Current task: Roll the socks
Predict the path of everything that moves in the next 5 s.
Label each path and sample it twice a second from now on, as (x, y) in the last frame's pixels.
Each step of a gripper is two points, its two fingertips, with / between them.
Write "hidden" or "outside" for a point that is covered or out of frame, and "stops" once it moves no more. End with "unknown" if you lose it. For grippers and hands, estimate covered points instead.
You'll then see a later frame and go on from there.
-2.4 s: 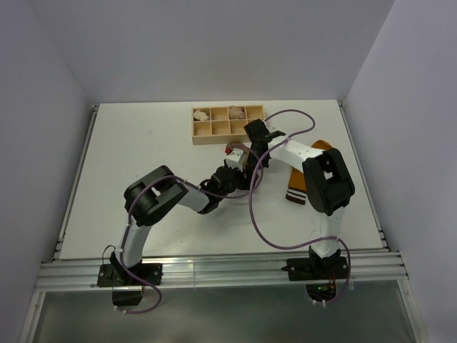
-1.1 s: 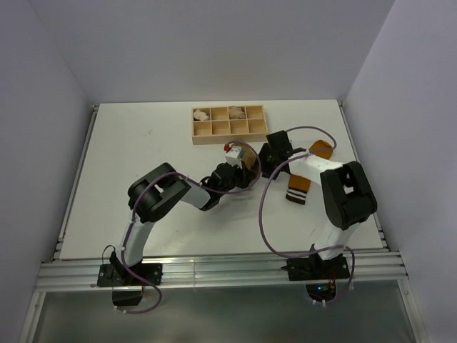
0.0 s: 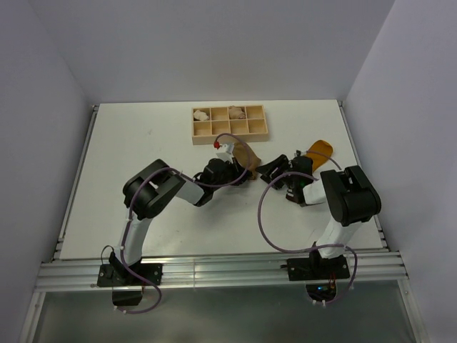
brown sock: (247, 159) (247, 159) (246, 158) (245, 159) (243, 161) (241, 164) (242, 165) stops
robot's left gripper: (250, 173)/(250, 173) (251, 174)/(251, 174) (250, 173)/(250, 173) (235, 173)/(243, 173) (232, 148)/(239, 148) (231, 158)/(238, 158) (225, 166)/(231, 165) (228, 166)/(236, 164) (236, 173)/(244, 170) stops
robot's right gripper: (257, 168)/(261, 175) (254, 166)/(258, 174) (254, 170)/(254, 170) (252, 170)/(252, 170) (251, 172)/(251, 172) stops

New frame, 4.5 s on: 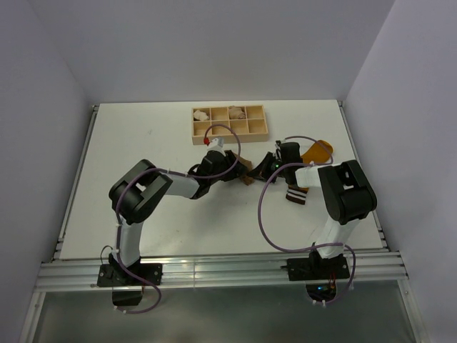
brown sock: (242, 168) (242, 168) (242, 168) (242, 168) (244, 167) (246, 166) (247, 165) (248, 165) (250, 167) (254, 168) (255, 168)
robot's left gripper: (238, 170)/(246, 168) (237, 170)/(246, 168) (237, 168)/(246, 166) (240, 168)/(248, 166) (248, 167)/(248, 167) (249, 168)/(249, 167) (249, 168)/(249, 168) (250, 168)/(250, 168) (256, 170)/(256, 170) (260, 170)/(261, 170) (260, 171)/(261, 171)
robot's right gripper: (249, 175)/(249, 175) (249, 175)/(249, 175) (248, 175)/(248, 175) (248, 175)/(248, 175) (247, 175)/(252, 178) (259, 172)/(265, 175) (257, 152)/(258, 153) (248, 162)/(248, 162) (246, 162)/(246, 162) stops

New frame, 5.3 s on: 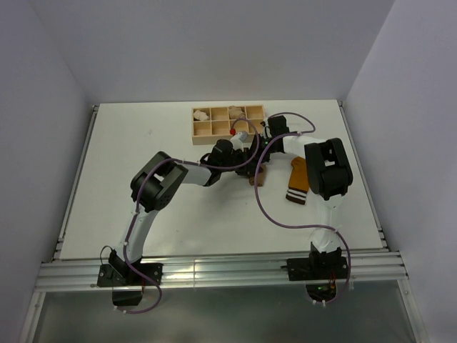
brown sock: (256, 168) (256, 168) (256, 168) (256, 168) (256, 168) (255, 166) (255, 165) (254, 164) (252, 164) (247, 165) (248, 163)
robot's left gripper: (261, 171)/(262, 171) (261, 171)/(262, 171) (262, 171)/(263, 171) (262, 172)/(264, 172) (262, 172)/(264, 172) (262, 172)/(264, 172) (259, 170)/(266, 169) (246, 164)/(255, 162) (245, 160)/(253, 160) (237, 164)/(246, 162) (234, 175)/(243, 172)
robot's right gripper: (243, 162)/(244, 162) (242, 159)/(246, 161) (251, 141)/(261, 146) (270, 175)/(280, 185) (259, 174)/(268, 184) (256, 178)/(260, 182) (257, 181)/(257, 181) (256, 178)/(256, 178) (257, 179)/(257, 179) (255, 180)/(256, 180) (259, 177)/(260, 177)

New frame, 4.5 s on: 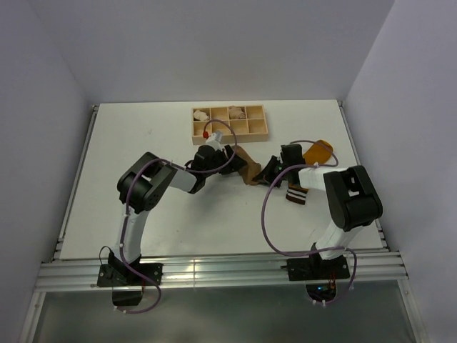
robot's left gripper: (237, 164)/(246, 162) (235, 175)/(243, 173) (238, 172)/(247, 170) (249, 166)/(258, 164) (250, 169)/(259, 167) (250, 168)/(259, 166) (248, 164)/(257, 162) (251, 161)/(260, 159) (256, 163)/(258, 163) (257, 165)/(257, 165) (254, 164)/(254, 164)

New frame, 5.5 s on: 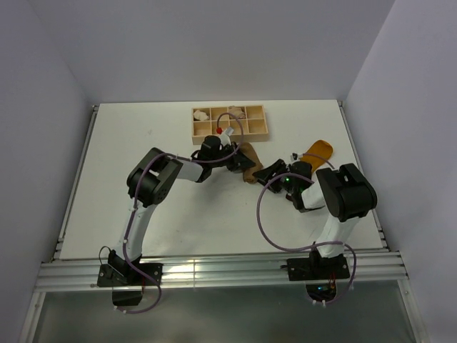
robot's left gripper: (254, 165)/(254, 165) (254, 165)/(254, 165) (251, 166)/(255, 163) (242, 165)/(248, 162) (247, 155)/(253, 152) (252, 160)/(259, 156) (254, 160)/(261, 158) (257, 160)/(260, 159) stops
robot's right gripper: (254, 173)/(259, 179) (252, 169)/(255, 175) (256, 173)/(256, 173) (260, 167)/(260, 167) (260, 167)/(260, 167) (260, 168)/(260, 168) (261, 168)/(261, 168) (260, 167)/(260, 167) (256, 169)/(262, 169) (263, 167)/(271, 172) (261, 173)/(266, 179)

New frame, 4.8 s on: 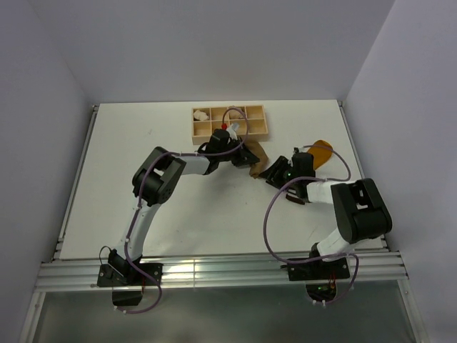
brown sock: (257, 157) (259, 157) (260, 157) (261, 157) (260, 157) (260, 157) (255, 161) (251, 162) (248, 162) (247, 161) (242, 158)
robot's left gripper: (258, 161)/(258, 161) (261, 160)/(261, 160) (262, 161)/(262, 161) (259, 161)/(263, 160) (249, 151)/(256, 150) (252, 150)/(258, 150) (245, 160)/(250, 159) (240, 173)/(245, 171) (242, 171)/(247, 170) stops
robot's right gripper: (260, 174)/(267, 179) (261, 168)/(266, 174) (261, 168)/(264, 172) (261, 168)/(261, 168) (260, 170)/(260, 170) (260, 170)/(260, 170) (261, 170)/(261, 170) (257, 173)/(257, 173) (255, 169)/(255, 169) (250, 166)/(250, 166) (248, 164)/(248, 164)

